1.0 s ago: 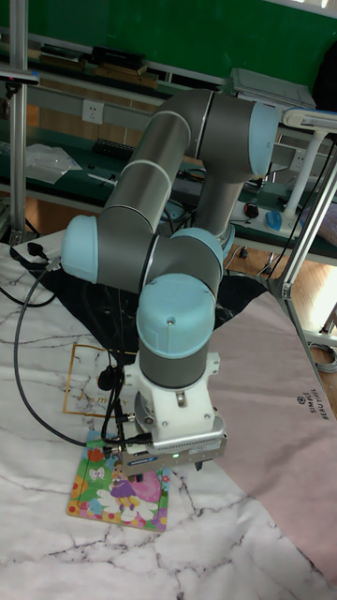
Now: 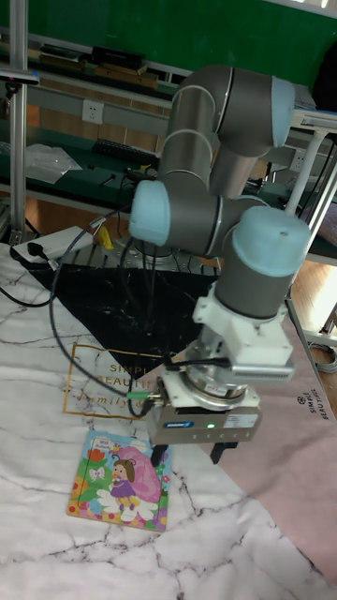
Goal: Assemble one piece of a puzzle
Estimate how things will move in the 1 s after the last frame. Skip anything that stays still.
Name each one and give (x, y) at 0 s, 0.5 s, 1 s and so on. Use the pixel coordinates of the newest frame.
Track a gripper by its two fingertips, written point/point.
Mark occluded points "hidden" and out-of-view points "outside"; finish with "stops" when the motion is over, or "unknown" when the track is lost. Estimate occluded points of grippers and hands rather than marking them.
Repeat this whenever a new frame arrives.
two-finger robot gripper: (155, 465)/(215, 463) (182, 462)/(240, 462) (209, 459)/(264, 461)

